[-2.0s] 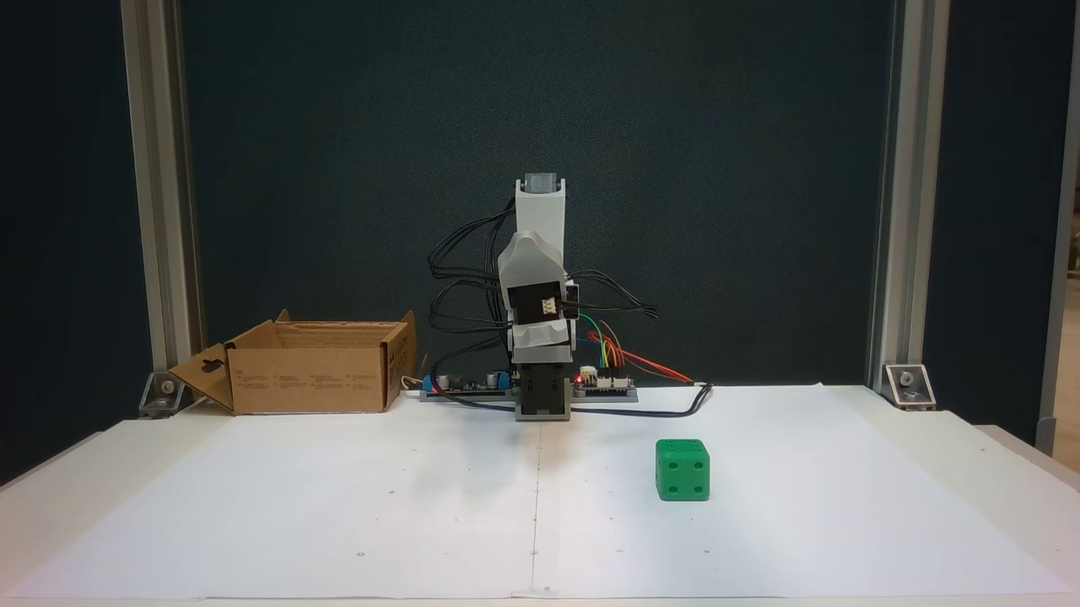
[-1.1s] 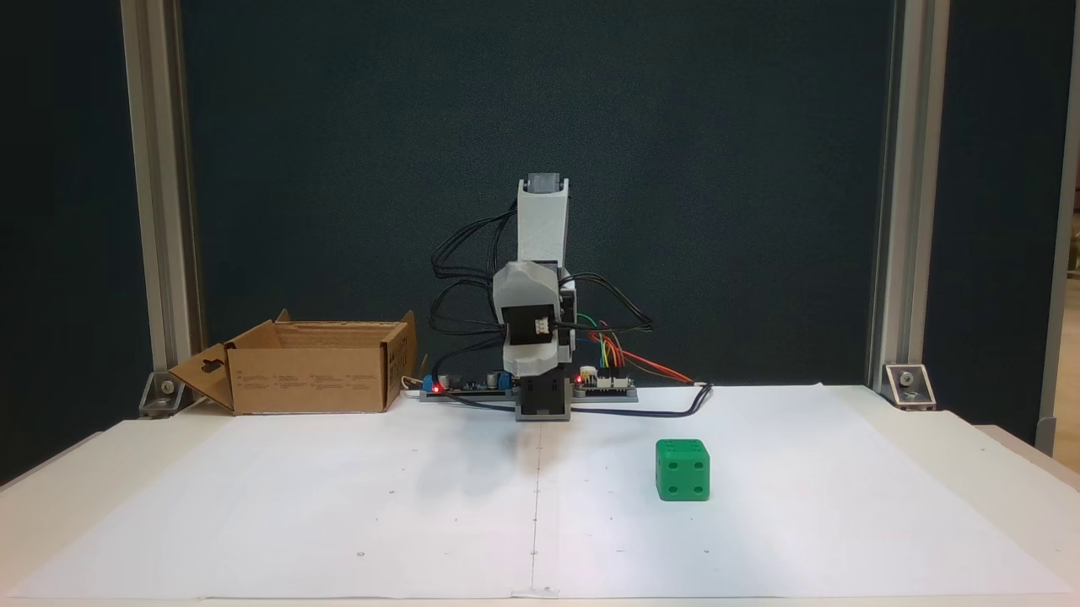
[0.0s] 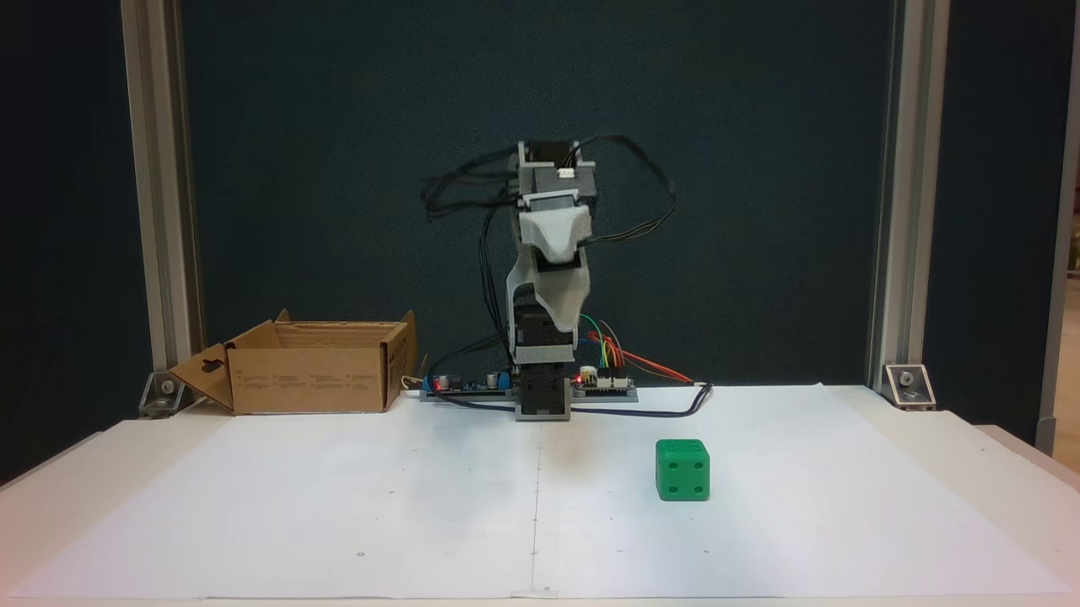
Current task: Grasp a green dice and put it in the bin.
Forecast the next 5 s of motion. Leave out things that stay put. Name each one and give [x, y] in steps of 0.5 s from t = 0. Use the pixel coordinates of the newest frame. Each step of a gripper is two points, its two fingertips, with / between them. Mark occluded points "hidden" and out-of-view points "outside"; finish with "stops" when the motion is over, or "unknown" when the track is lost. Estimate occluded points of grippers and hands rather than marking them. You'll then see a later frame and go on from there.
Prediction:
gripper: [564, 270]/[572, 319] [619, 358]/[618, 346] [669, 380]/[668, 364] [675, 403]/[675, 384] [679, 430]/[680, 408] [678, 448]/[679, 422] [669, 475]/[671, 445] [679, 491]/[679, 460] [681, 506]/[681, 473] [674, 513]/[676, 481] [669, 503]/[671, 486]

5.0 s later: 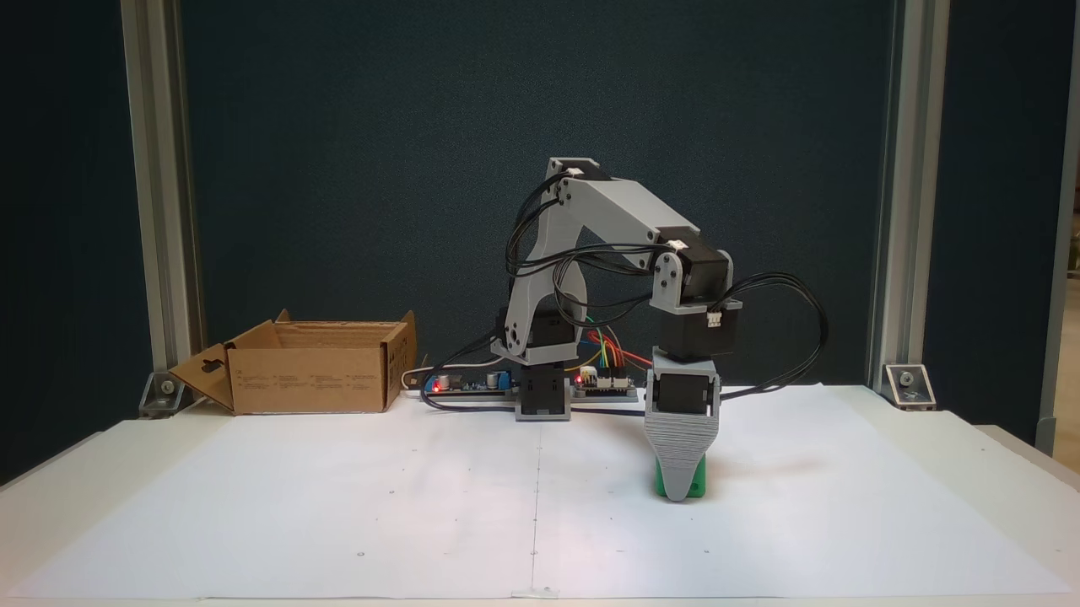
green dice: [678, 467] [659, 332] [479, 271] [345, 273] [319, 282] hidden hidden hidden hidden hidden hidden
gripper: [669, 503]/[671, 486] [662, 353]/[669, 348] [481, 299]/[511, 302] [265, 274]/[300, 282] [305, 300]/[332, 302] [279, 301]/[330, 307] [274, 191]/[333, 222] [456, 275]/[496, 303] [491, 275]/[521, 328] [500, 245]/[525, 315] [522, 242]/[545, 314]

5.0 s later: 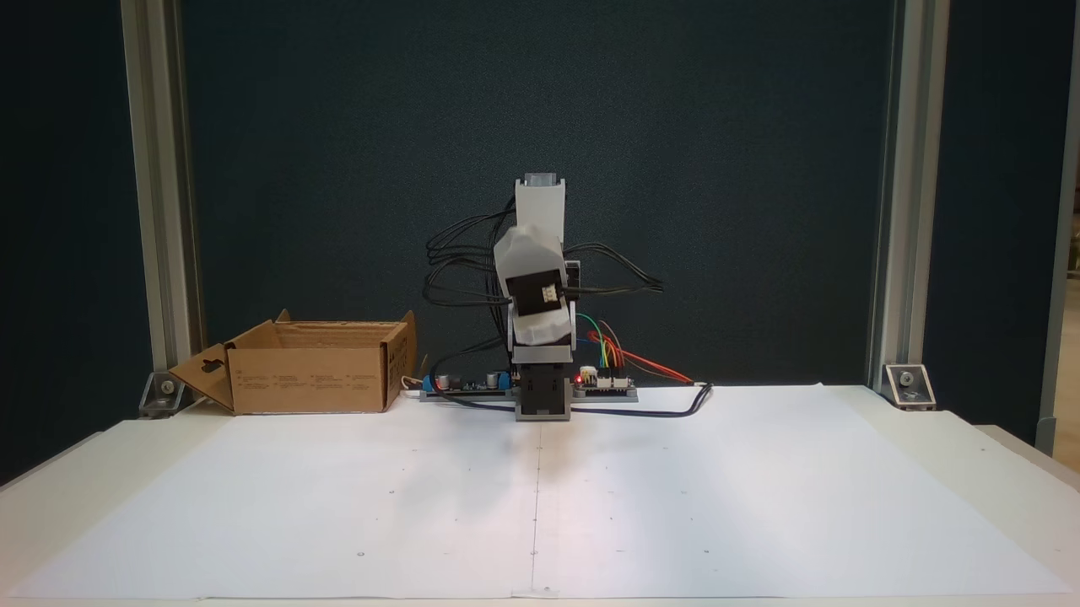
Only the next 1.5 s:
gripper: [522, 242]/[545, 314] [524, 268]/[545, 337] stops

